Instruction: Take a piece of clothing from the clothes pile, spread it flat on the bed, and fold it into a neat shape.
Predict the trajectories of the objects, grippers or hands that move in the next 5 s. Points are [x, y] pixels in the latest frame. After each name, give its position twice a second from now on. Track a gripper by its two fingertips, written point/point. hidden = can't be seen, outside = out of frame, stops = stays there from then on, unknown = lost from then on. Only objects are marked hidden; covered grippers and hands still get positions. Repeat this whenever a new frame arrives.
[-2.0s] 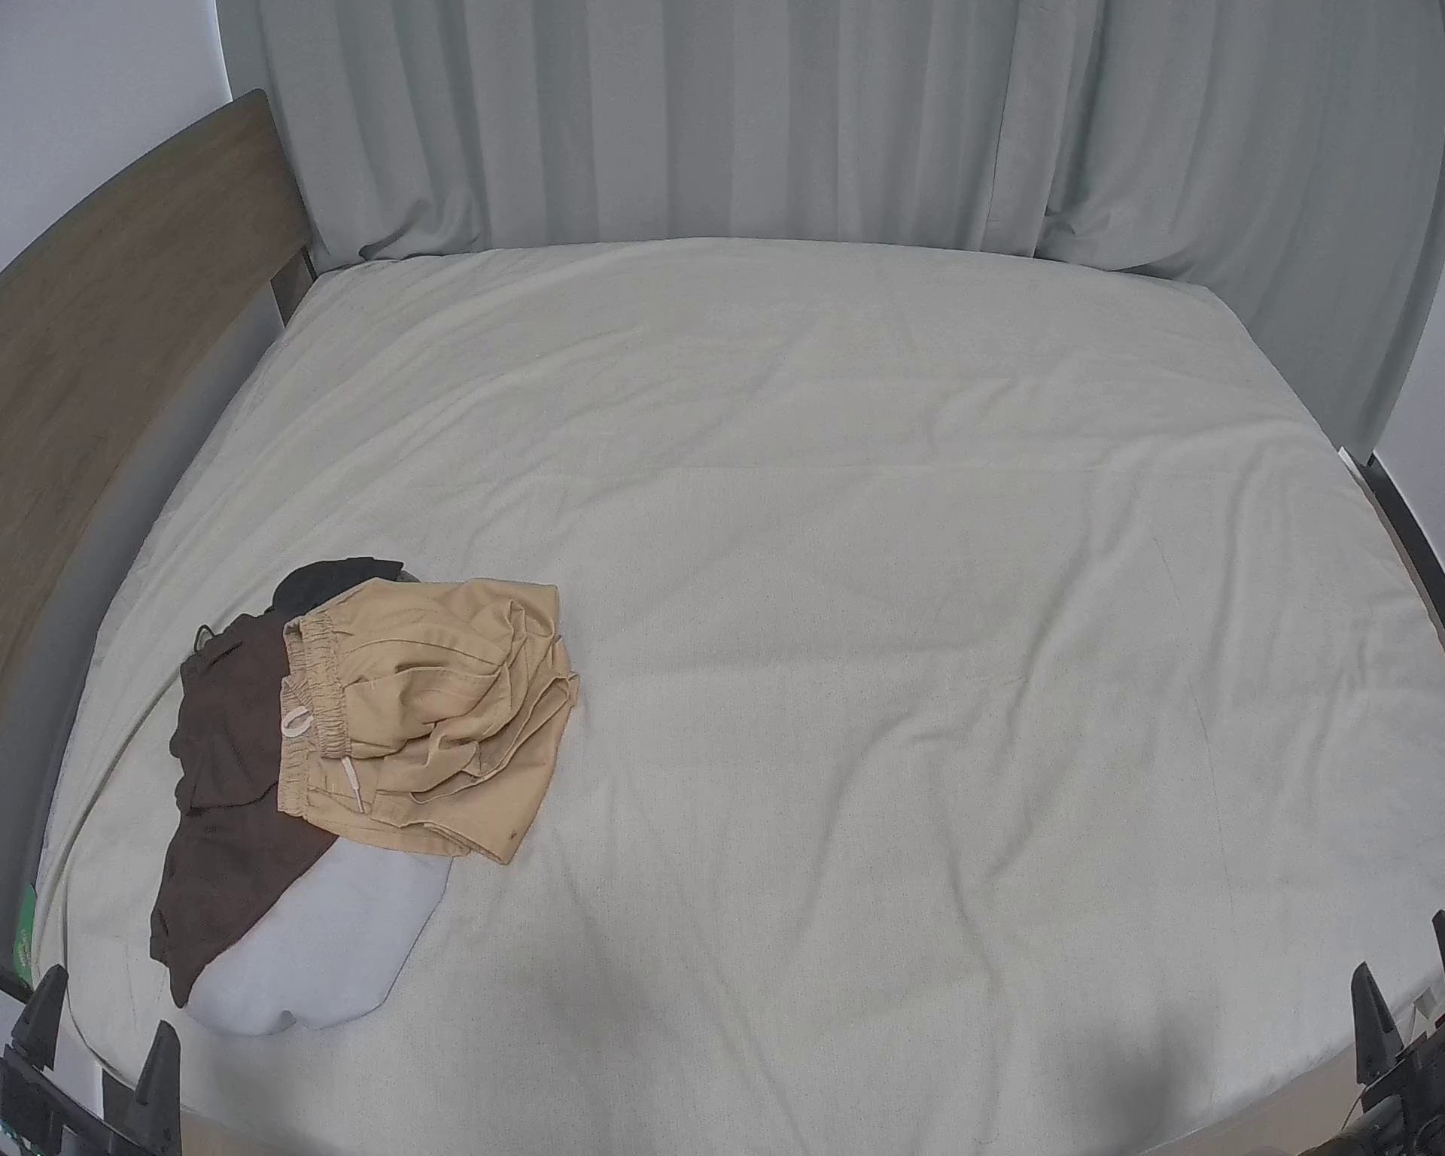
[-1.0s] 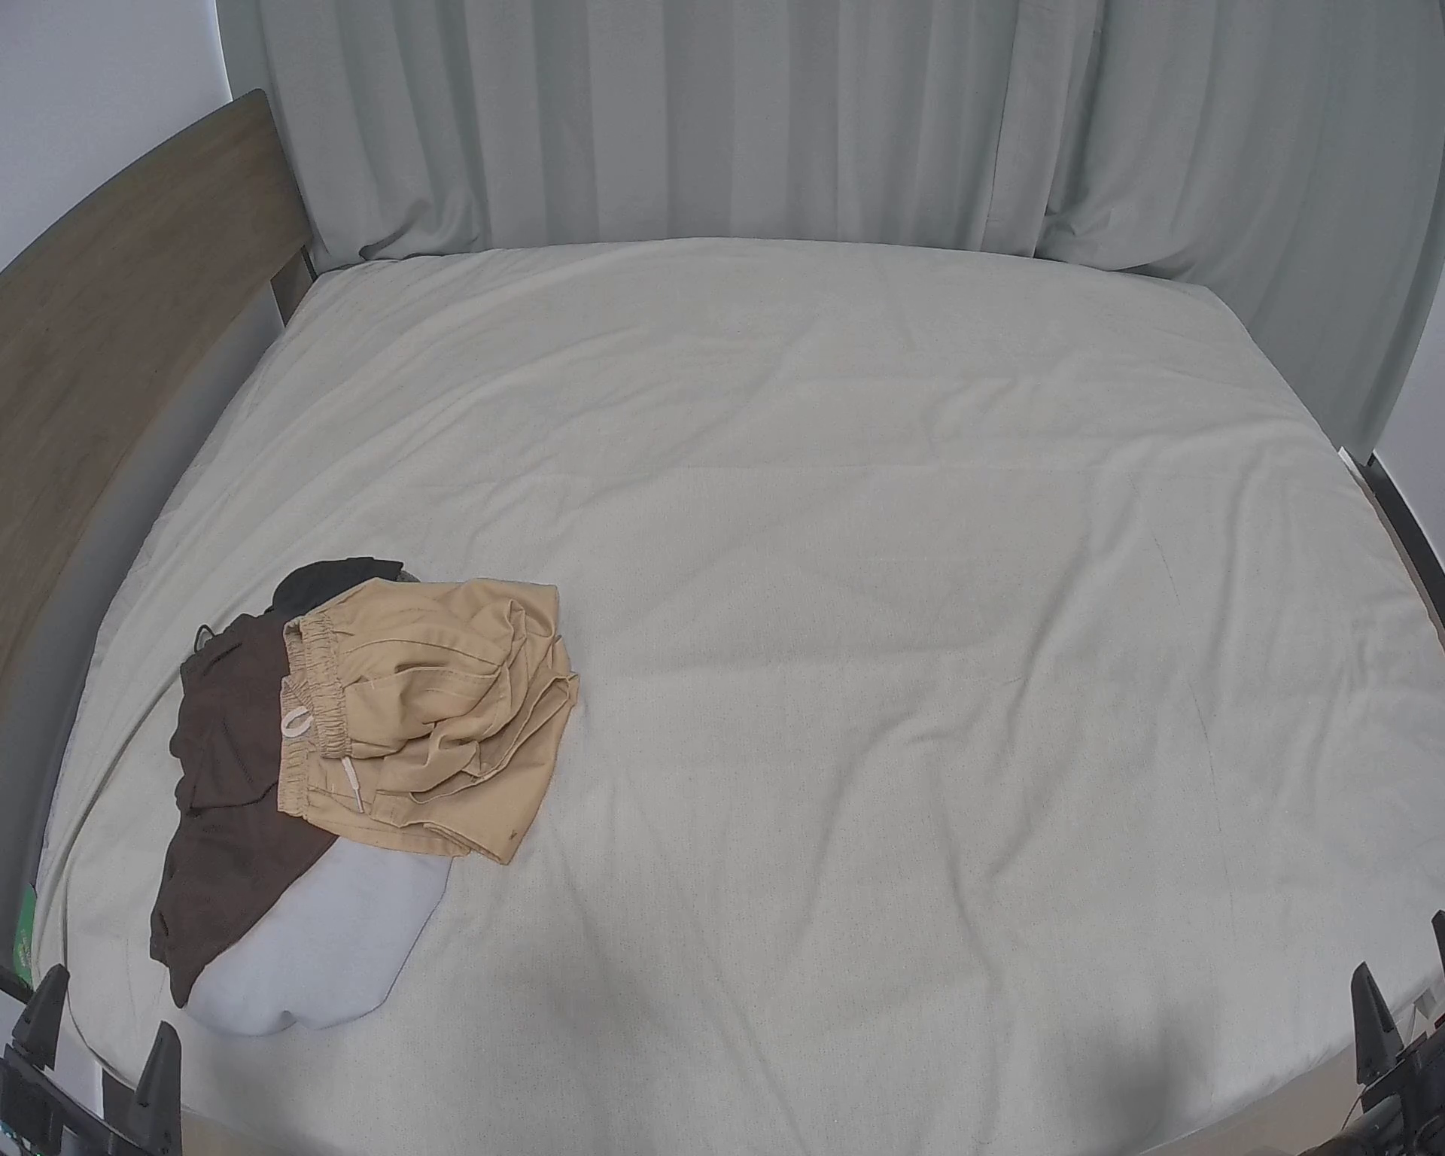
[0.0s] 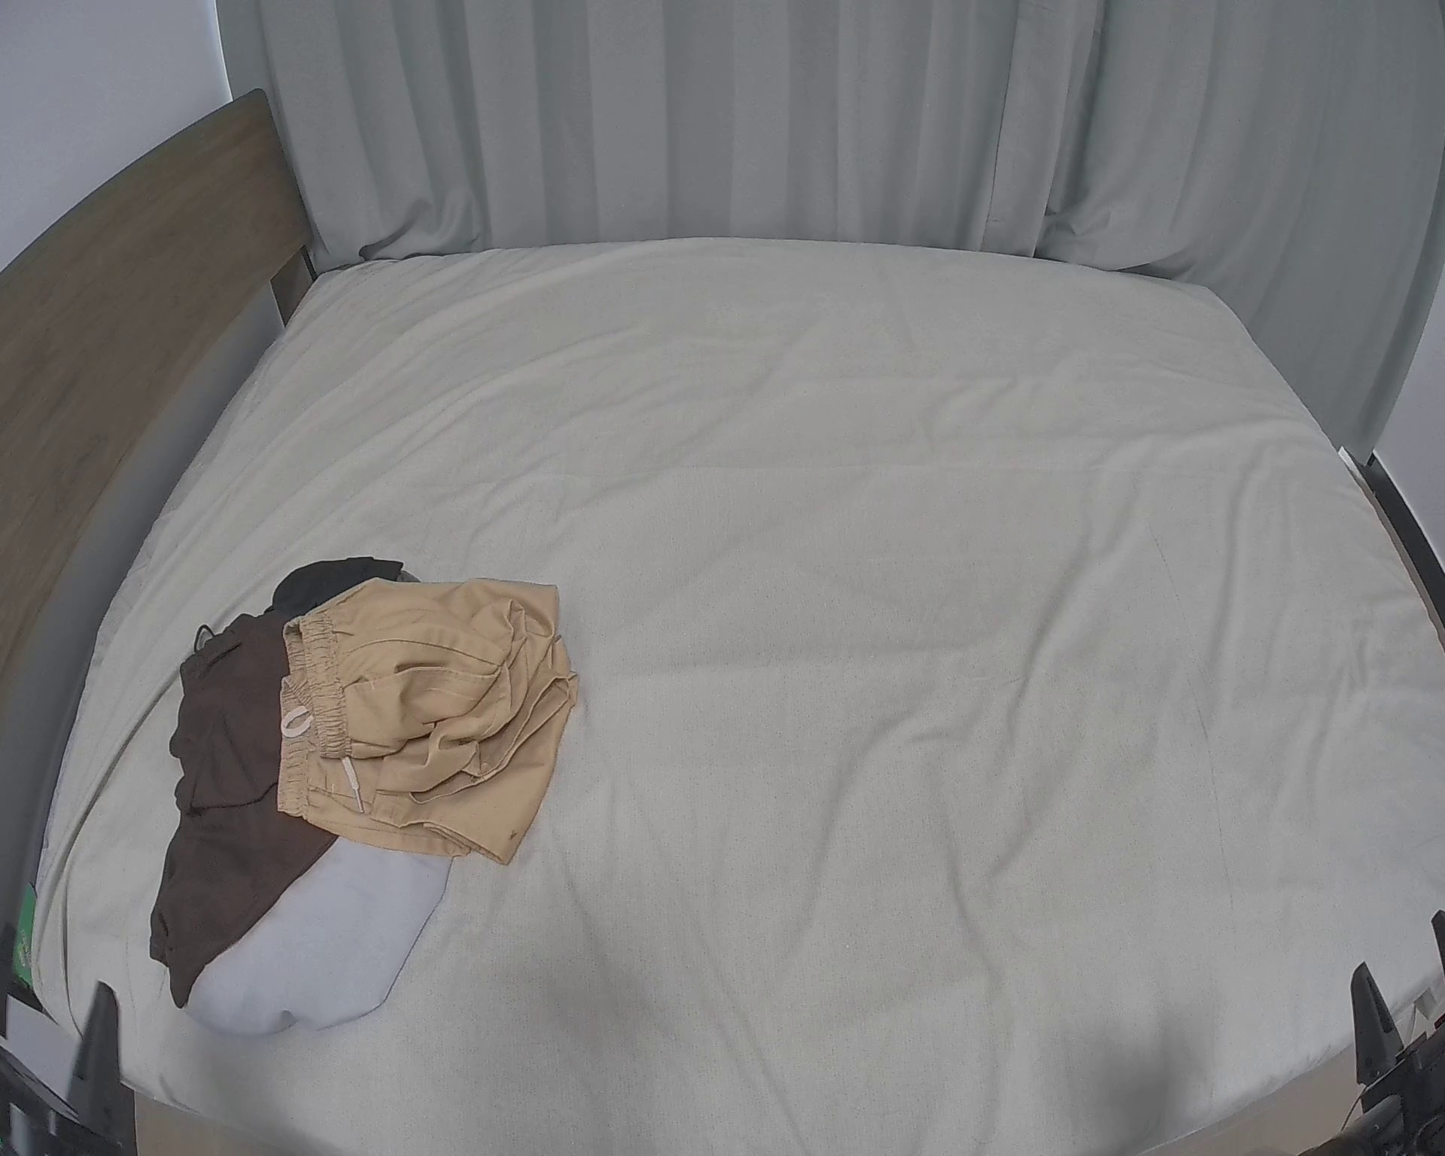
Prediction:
robot's left gripper: [15, 926]/[108, 987] outside/[80, 897] [40, 793]/[100, 823] [95, 755]/[157, 761] [145, 718]/[212, 707] [158, 705]/[228, 704] [194, 691]/[262, 683] [228, 695]/[293, 684] [250, 705]/[314, 691] [268, 698]/[332, 685] [296, 679]/[356, 657]

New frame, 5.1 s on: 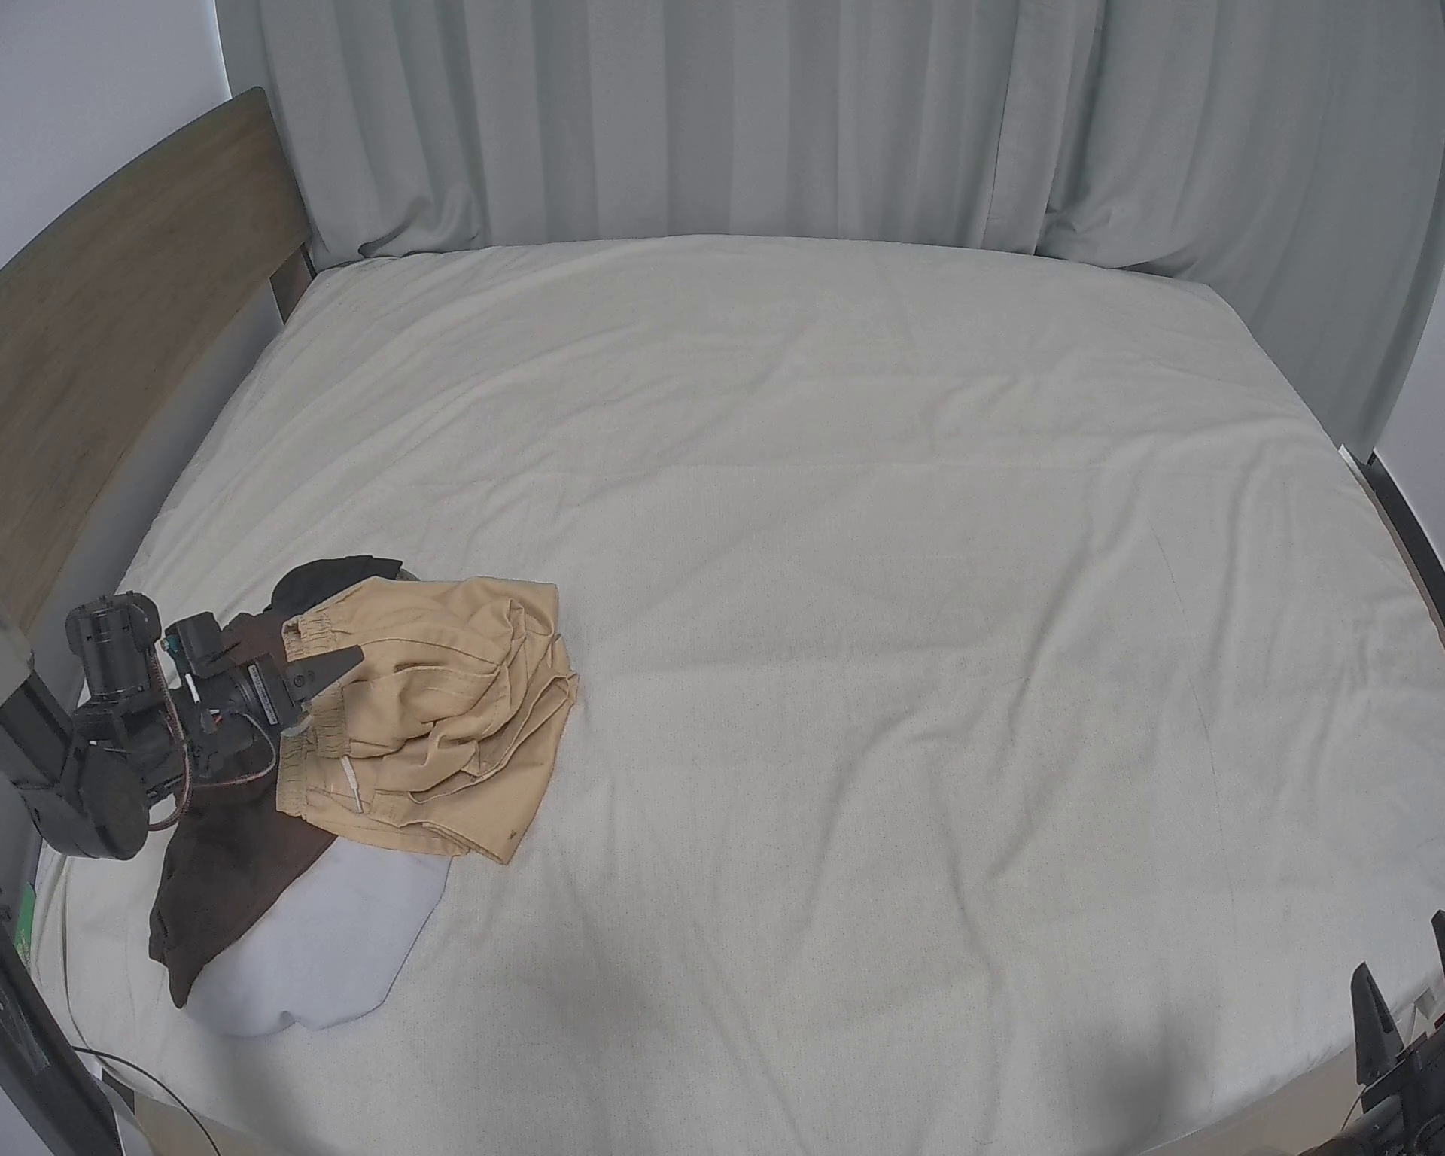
tan drawstring shorts: [425, 713] [425, 713] [425, 713] [426, 713] [428, 713] [431, 713] [437, 710] [448, 710] [461, 711] [468, 707] [471, 707]
robot's left gripper: [302, 680]/[361, 658] [328, 681]/[387, 657] [340, 674]/[400, 654] [350, 684]/[410, 667] [378, 673]/[381, 672] [380, 663]/[384, 662] [387, 637]/[391, 636] [395, 649]/[398, 648] [421, 633]/[425, 632] [410, 587]/[413, 585] [381, 559]/[385, 556]

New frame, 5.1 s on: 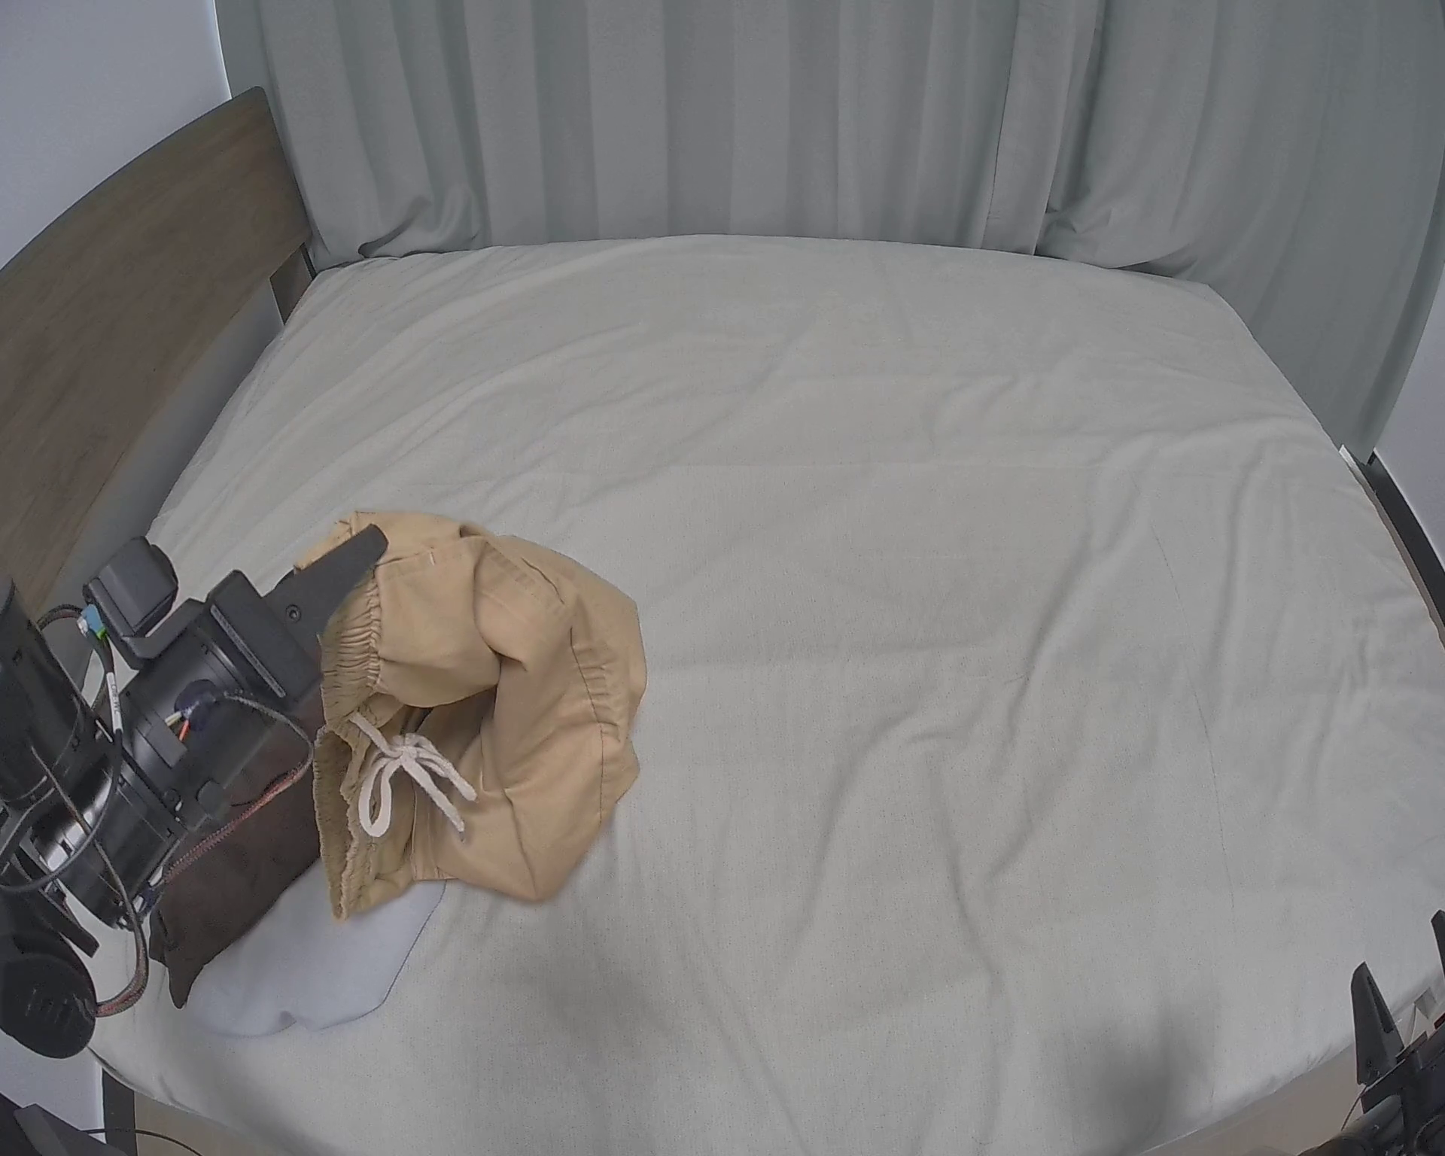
tan drawstring shorts: [472, 707] [488, 700] [493, 640] [539, 718] [783, 748] [1072, 756] [906, 795] [822, 825] [789, 836] [767, 841] [760, 845]
robot's left gripper: [373, 544]/[376, 540] [357, 433]/[360, 426] [322, 328]/[325, 319] [420, 470]/[424, 464] [831, 602]/[839, 598] [1225, 351]/[1234, 342] [898, 547]/[906, 542] [651, 614]/[657, 612] [556, 651]/[561, 650] [492, 673]/[497, 673] [480, 696]/[485, 697]

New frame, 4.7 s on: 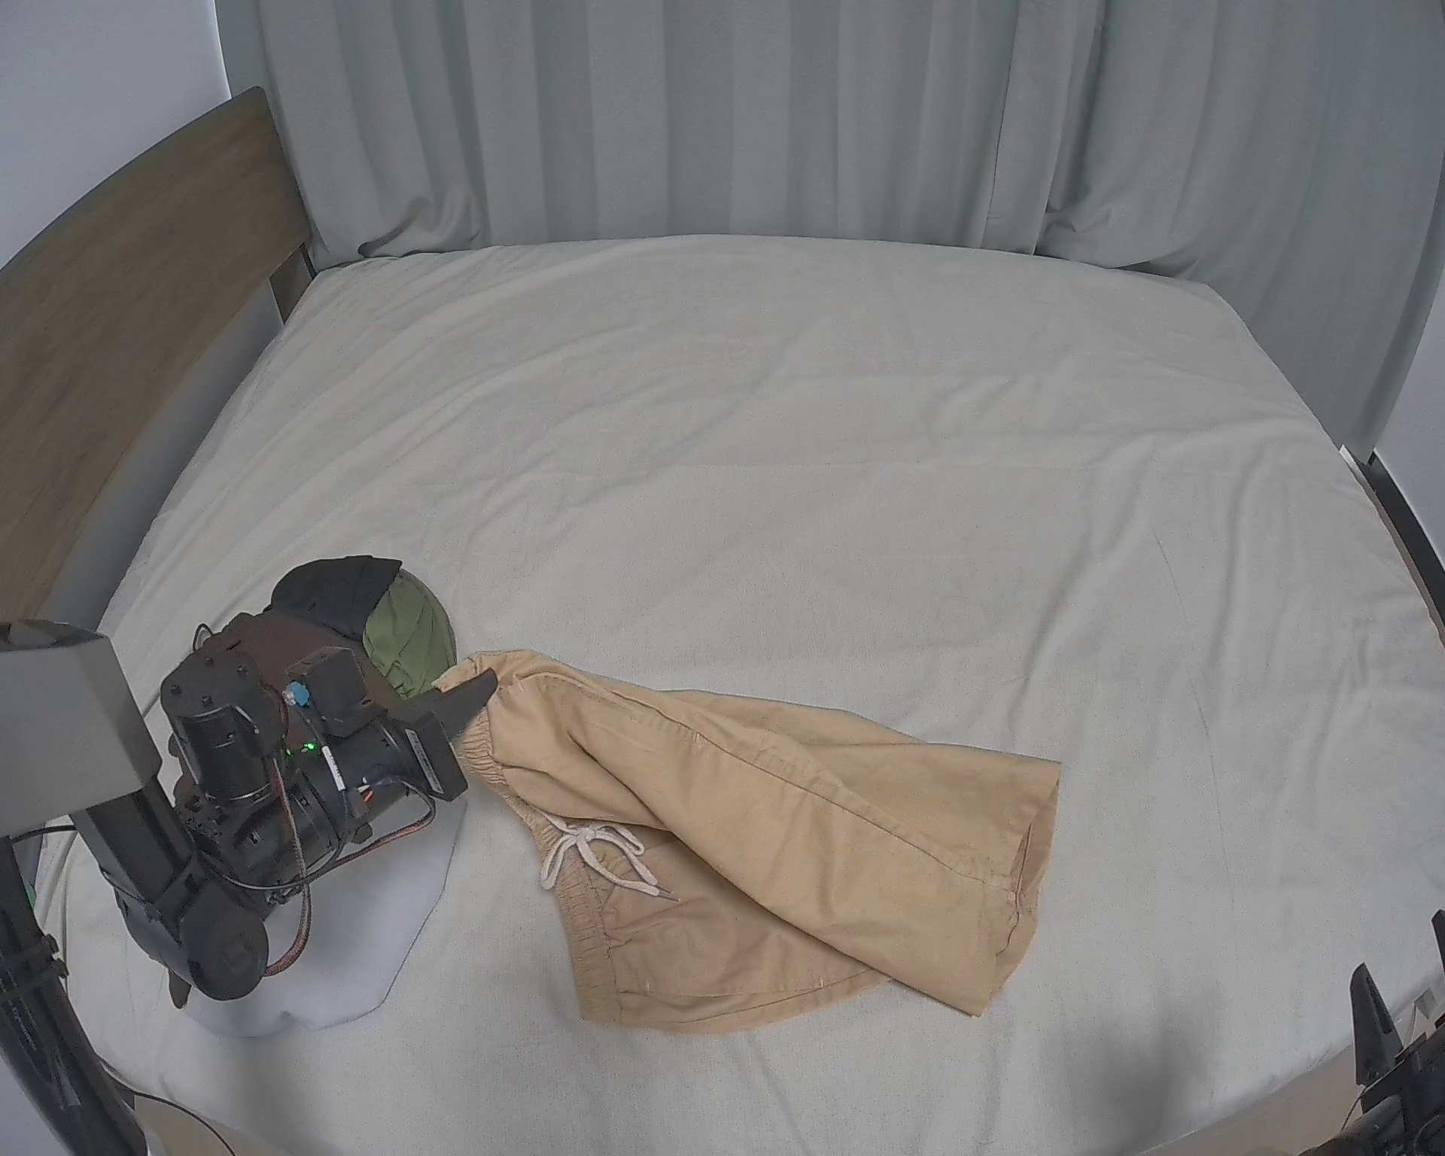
robot's left gripper: [488, 681]/[493, 681] [484, 701]/[489, 702] [486, 701]/[490, 702] [483, 700]/[488, 701] [483, 699]/[487, 699] [483, 700]/[487, 701] [464, 690]/[469, 690] [465, 694]/[470, 694] [469, 706]/[474, 707] stops
robot's right gripper: [1362, 966]/[1437, 914] [1362, 966]/[1437, 914] [1362, 966]/[1437, 914] [1433, 905]/outside [1410, 814]/outside [1284, 815]/[1343, 717] [1187, 840]/[1239, 763] [1140, 855]/[1194, 804] [1080, 834]/[1137, 817] [1030, 839]/[1089, 840] [992, 843]/[1051, 854]

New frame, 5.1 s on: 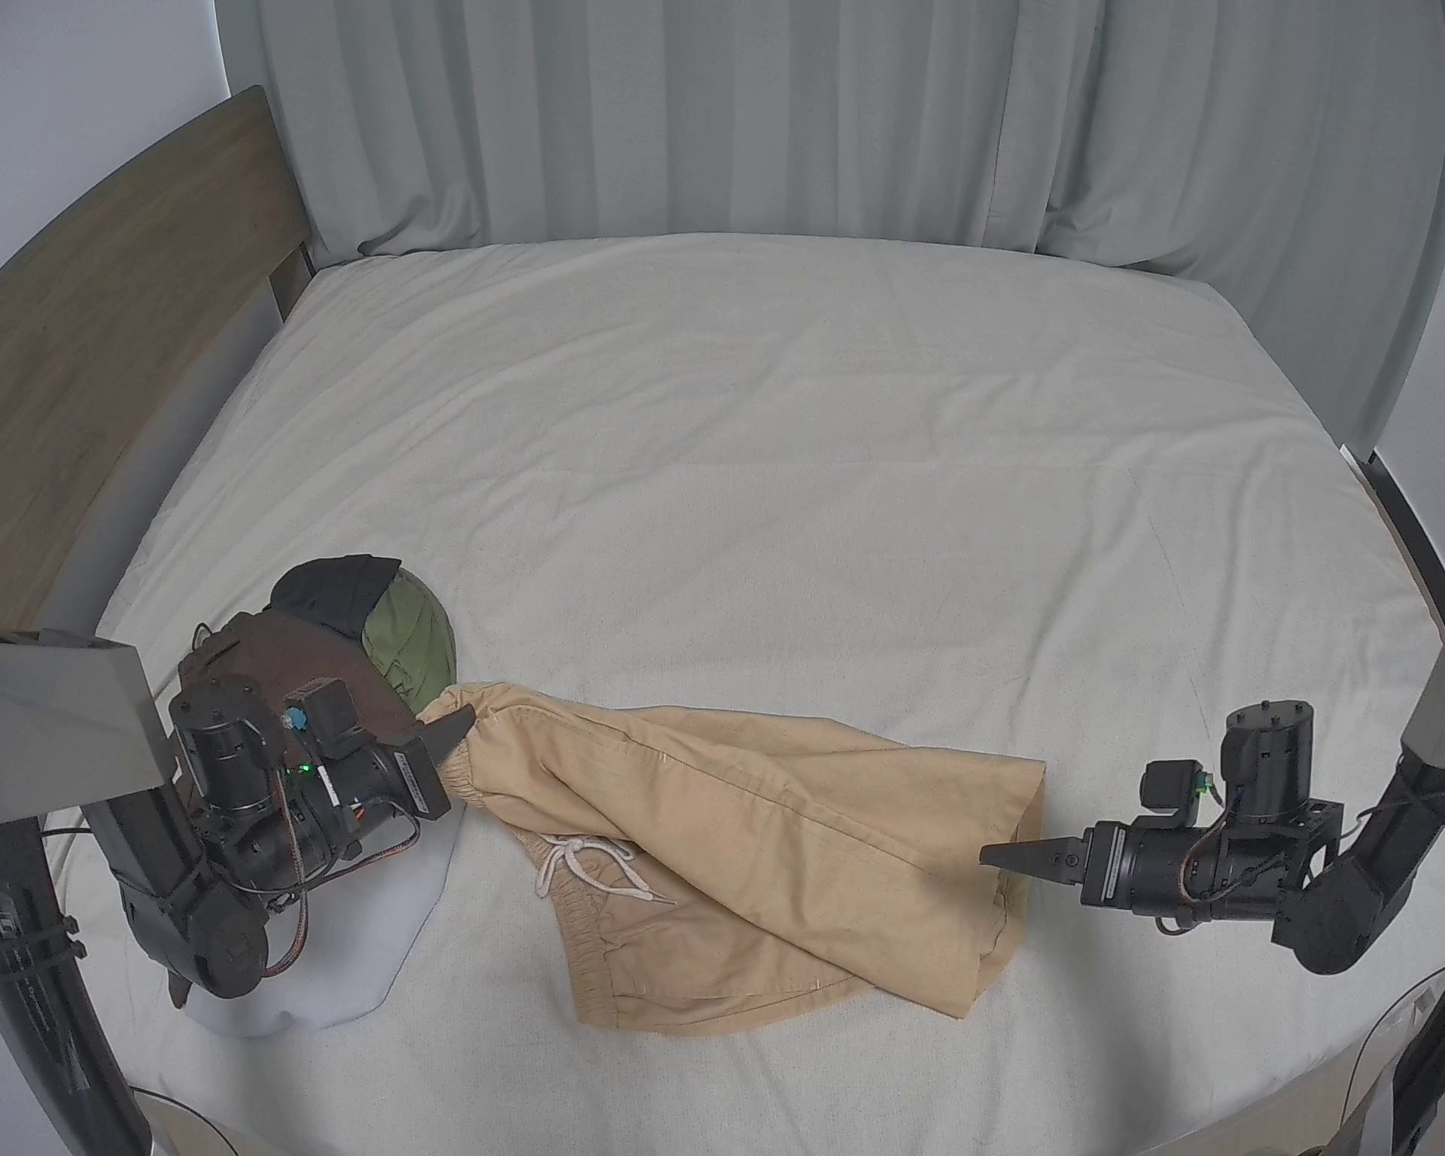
tan drawstring shorts: [752, 849] [752, 849] [752, 851] [752, 852] [752, 853] [752, 853] [752, 853] [752, 853] [749, 847] [731, 824] [711, 795]
robot's left gripper: [466, 715]/[471, 715] [464, 715]/[469, 715] [465, 715]/[469, 716] [468, 726]/[473, 727] [470, 731]/[475, 732] [470, 732]/[475, 733] [471, 732]/[475, 732] [470, 729]/[475, 729] [470, 725]/[475, 726] [453, 661]/[457, 661] [428, 608]/[432, 607]
robot's right gripper: [984, 850]/[1043, 862] [957, 856]/[1015, 871] [929, 857]/[982, 874] [920, 878]/[971, 894] [944, 888]/[952, 890] [967, 888]/[970, 889] [924, 877]/[971, 884] [891, 875]/[944, 887] [929, 866]/[931, 867] [954, 785]/[956, 786] [972, 725]/[974, 726]

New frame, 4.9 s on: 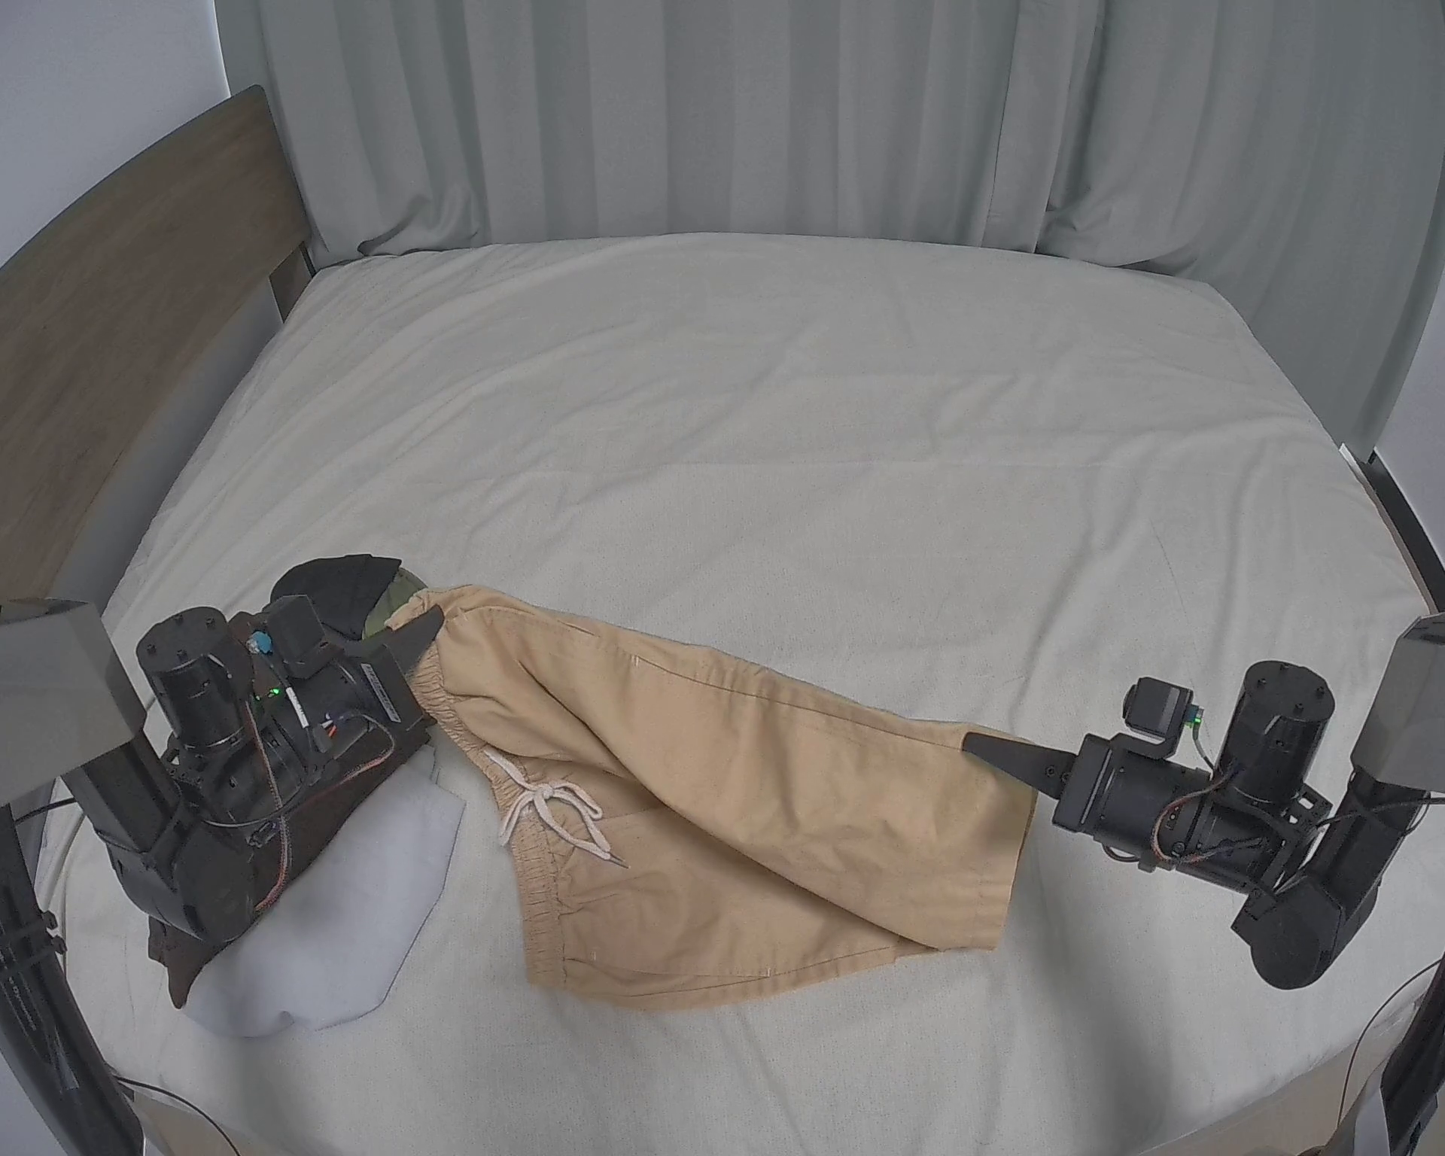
tan drawstring shorts: [711, 797] [712, 785] [713, 772] [720, 759] [727, 750] [731, 736] [734, 727] [734, 716] stops
robot's left gripper: [434, 617]/[439, 616] [415, 589]/[419, 589] [419, 588]/[423, 588] [420, 590]/[425, 590] [420, 590]/[424, 590] [428, 579]/[432, 579] [433, 573]/[438, 573] [449, 548]/[453, 548] [469, 549]/[473, 548] [491, 557]/[495, 555] [500, 555]/[504, 554]
robot's right gripper: [969, 737]/[971, 737] [979, 687]/[981, 688] [989, 654]/[991, 655] [1007, 609]/[1009, 610] [1014, 582]/[1016, 583] [1010, 536]/[1012, 537] [1006, 510]/[1008, 511] [983, 488]/[985, 489] [970, 478]/[972, 480] stops

